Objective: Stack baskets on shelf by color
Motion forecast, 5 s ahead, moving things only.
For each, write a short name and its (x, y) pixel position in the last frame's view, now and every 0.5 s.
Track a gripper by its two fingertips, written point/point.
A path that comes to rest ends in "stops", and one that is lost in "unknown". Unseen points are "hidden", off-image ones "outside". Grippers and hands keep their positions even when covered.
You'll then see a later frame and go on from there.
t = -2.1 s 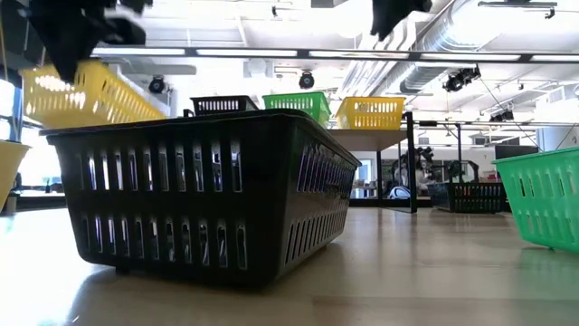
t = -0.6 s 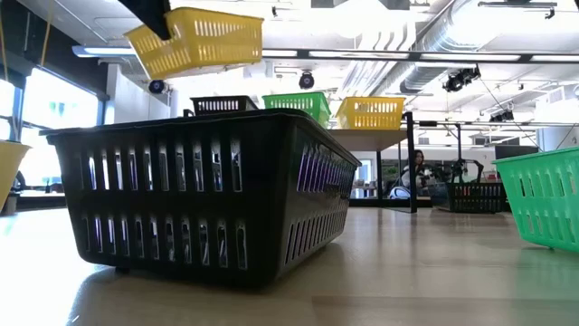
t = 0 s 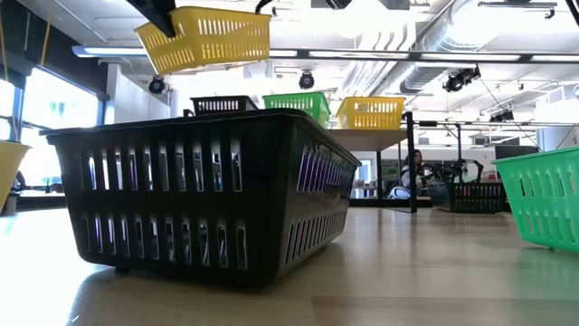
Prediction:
yellow plastic basket: (204, 41) (210, 37) (216, 36) (220, 35) (228, 46) (252, 50) (289, 37) (320, 46) (350, 57) (371, 70) (374, 84)
robot's left gripper: (180, 44)/(180, 44) (184, 42)/(184, 42) (192, 38)/(192, 38) (198, 38)/(196, 40) (197, 40)/(183, 52) (203, 25)/(190, 41) outside outside/(209, 4) (222, 31)/(216, 35) (220, 54)/(217, 56) (220, 56)/(216, 58)
robot's right gripper: outside/(256, 11) (257, 20)/(271, 32) (252, 29)/(265, 40) (261, 44)/(263, 45) (270, 52)/(270, 52) (289, 65)/(289, 66) (316, 39)/(316, 39) (362, 23)/(362, 23) (380, 49)/(380, 49) (387, 77)/(387, 77) (385, 90)/(385, 90)

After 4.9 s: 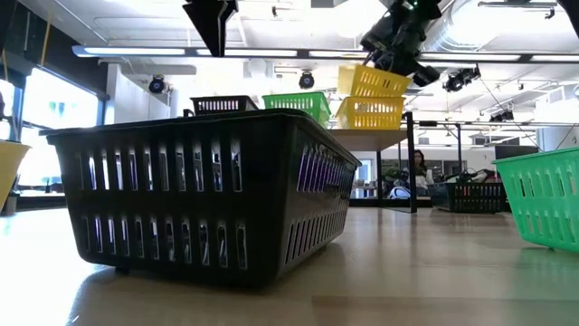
yellow plastic basket: (374, 83) (374, 88) (373, 97) (373, 106) stops
robot's right gripper: (386, 88)/(386, 88) (387, 91)/(387, 91) (388, 95)/(388, 95) (386, 93)/(389, 95) (382, 96)/(389, 100) (392, 86)/(399, 90) (374, 75)/(377, 78) (372, 75)/(371, 76) (368, 84)/(367, 85) (371, 92)/(370, 93) (369, 99)/(369, 99)

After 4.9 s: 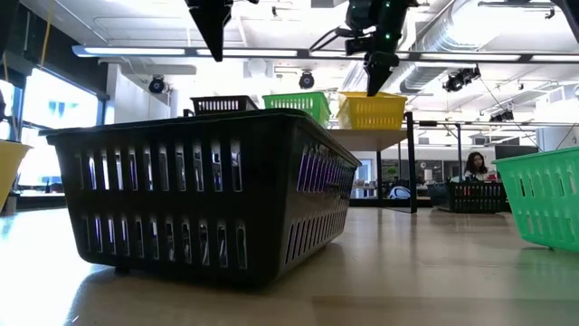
yellow plastic basket: (373, 109) (359, 109) (358, 97) (363, 101) (369, 107) stops
yellow plastic basket: (371, 113) (359, 113) (358, 113) (360, 113) (367, 113) stops
robot's left gripper: (218, 60)/(218, 62) (218, 60)/(218, 62) (218, 60)/(218, 62) (218, 61)/(217, 61) (218, 61)/(217, 61) (218, 61)/(217, 61) (218, 61)/(217, 61) (208, 47)/(210, 46) (179, 47)/(176, 43) (161, 43)/(152, 33) (158, 41)/(148, 31)
robot's right gripper: (369, 99)/(369, 99) (369, 99)/(369, 99) (373, 85)/(373, 85) (374, 94)/(374, 94) (375, 100)/(375, 100) (372, 102)/(371, 103) (372, 88)/(371, 92) (379, 59)/(377, 65) (399, 28)/(399, 39) outside outside

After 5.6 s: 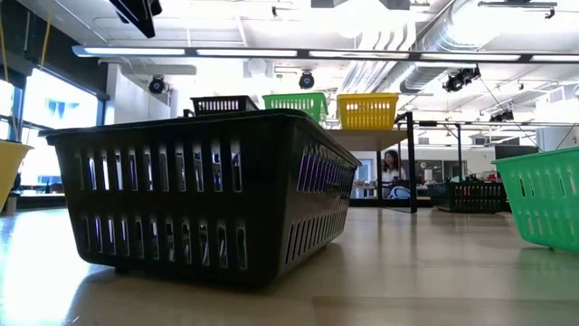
green plastic basket: (554, 198) (553, 198) (552, 199) (561, 195) (522, 107) (420, 52) (335, 46) (291, 50) (306, 74) (306, 86) (307, 88)
robot's left gripper: (156, 42)/(150, 30) (156, 42)/(151, 30) (156, 42)/(151, 30) (156, 42)/(150, 30) (156, 42)/(150, 30) (155, 42)/(151, 30) (158, 45)/(156, 33) (164, 54)/(168, 44) (167, 59)/(174, 50) stops
robot's right gripper: outside outside outside outside outside (432, 5)/(432, 5) (315, 5)/(315, 5) (300, 48)/(300, 48) (312, 70)/(312, 70) (314, 84)/(314, 84) (316, 90)/(316, 90)

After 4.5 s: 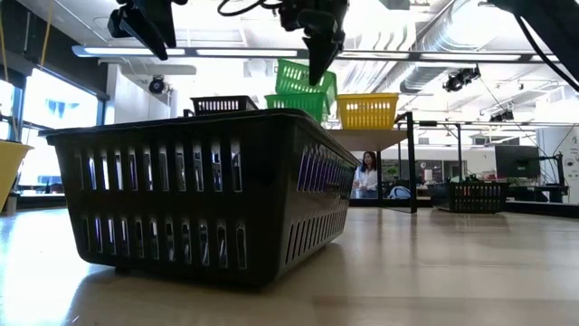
green plastic basket: (306, 86) (307, 88) (307, 89) (307, 97) (305, 105) stops
black plastic basket: (204, 193) (204, 193) (204, 193) (204, 193) (204, 193) (204, 193) (204, 193) (204, 193) (204, 193) (208, 186) (226, 154)
robot's left gripper: (168, 61)/(176, 52) (168, 61)/(176, 52) (168, 61)/(176, 52) (168, 61)/(176, 52) (167, 58)/(173, 49) (172, 11)/outside outside (195, 12)/outside (197, 110)/(145, 95) (180, 214)/(122, 222) (166, 206)/(160, 206)
robot's right gripper: (314, 84)/(314, 84) (316, 90)/(316, 90) (318, 91)/(318, 91) (318, 92)/(318, 92) (313, 64)/(317, 67) (312, 36)/(318, 42) (314, 11)/(323, 18) (311, 16)/(320, 22) stops

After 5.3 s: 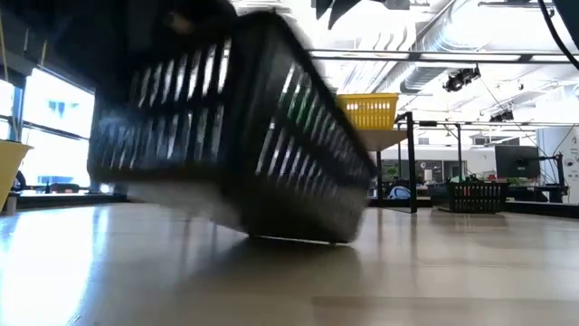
black plastic basket: (237, 134) (252, 63) (242, 28) (229, 44) (228, 72) (230, 90) (233, 102) (232, 106) stops
robot's left gripper: (166, 147)/(164, 147) (200, 44)/(200, 44) (210, 12)/(210, 12) (206, 30)/(206, 30) (206, 62)/(206, 62) (210, 79)/(210, 79) (215, 89)/(215, 89) (216, 89)/(214, 90) (214, 58)/(213, 58) (173, 38)/(174, 28) (111, 39)/(116, 24)
robot's right gripper: (320, 22)/(329, 27) (322, 15)/(332, 21) (327, 7)/(335, 13) (327, 10)/(336, 15) (327, 10)/(336, 15) (328, 8)/(336, 14) (329, 7)/(337, 12) (329, 7)/(337, 12) (331, 1)/(338, 7) outside outside

